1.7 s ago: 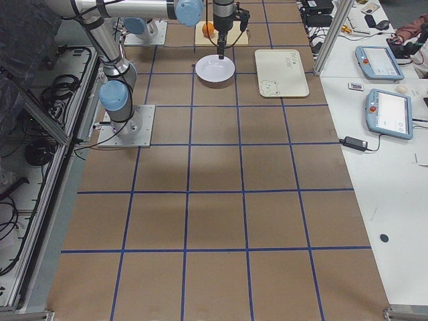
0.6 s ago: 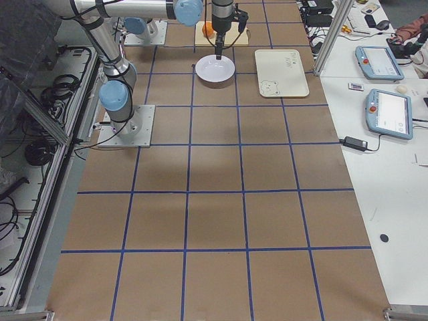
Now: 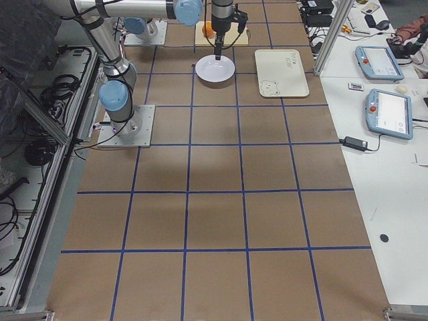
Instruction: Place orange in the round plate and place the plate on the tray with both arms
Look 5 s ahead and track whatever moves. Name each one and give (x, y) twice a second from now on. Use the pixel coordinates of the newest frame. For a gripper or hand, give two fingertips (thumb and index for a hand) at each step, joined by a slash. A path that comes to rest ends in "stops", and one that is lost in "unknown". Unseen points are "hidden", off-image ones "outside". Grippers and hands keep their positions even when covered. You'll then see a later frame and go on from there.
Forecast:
orange: (208, 29) (208, 29) (208, 29) (208, 29) (209, 30) (213, 33) (215, 43) (216, 57) (217, 72) stops
robot's left gripper: outside outside outside/(219, 3) (209, 11)/(210, 20) (207, 23)/(206, 32) (210, 29)/(210, 36) (213, 43)/(216, 48) (212, 59)/(215, 64) (217, 50)/(221, 57) (216, 21)/(219, 29) (215, 2)/(218, 10)

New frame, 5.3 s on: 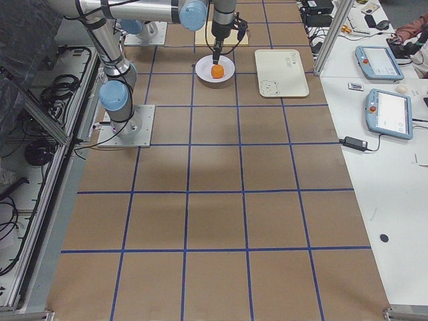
robot's right gripper: (220, 51)/(217, 65) (232, 56)/(231, 72) (237, 64)/(236, 80) (235, 66)/(234, 82) (233, 71)/(232, 83) (230, 73)/(229, 84) (227, 71)/(227, 81) (226, 70)/(226, 79) (226, 73)/(226, 76) (230, 71)/(230, 74) (234, 66)/(234, 67)

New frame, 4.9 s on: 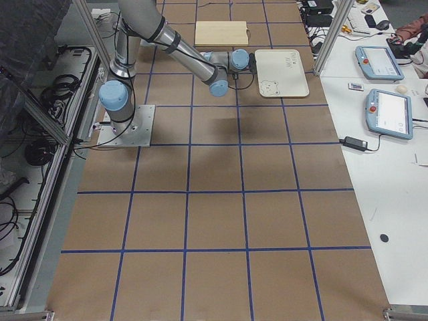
orange: hidden hidden hidden hidden (229, 46) (242, 39) (254, 42) (266, 46) (274, 51) (275, 55) (276, 59)
white round plate: hidden hidden hidden hidden (226, 50) (239, 44) (251, 47) (263, 52) (272, 56) (273, 60) (273, 64)
robot's right gripper: (233, 67)/(233, 68) (235, 62)/(235, 63) (236, 58)/(236, 59) (239, 55)/(239, 56) (244, 50)/(244, 51) (257, 48)/(257, 49) (274, 51)/(274, 52) (285, 57)/(285, 58) (291, 62)/(291, 63) (292, 67)/(292, 68) (291, 71)/(291, 71)

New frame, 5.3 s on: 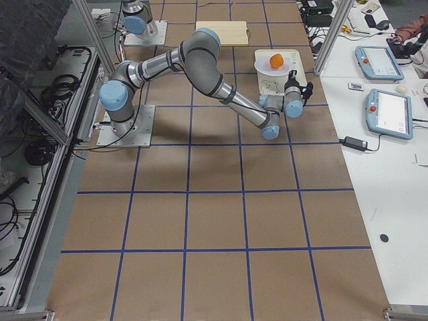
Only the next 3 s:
human hand: outside outside (387, 27)/(378, 22) (387, 27)/(378, 23) (388, 26)/(380, 22) (390, 25)/(383, 20) (391, 23)/(386, 18)
robot's right gripper: (291, 72)/(290, 73) (291, 73)/(290, 76) (296, 69)/(294, 85) (297, 63)/(293, 81) (276, 63)/(273, 79) (249, 57)/(247, 71) (235, 50)/(233, 63)

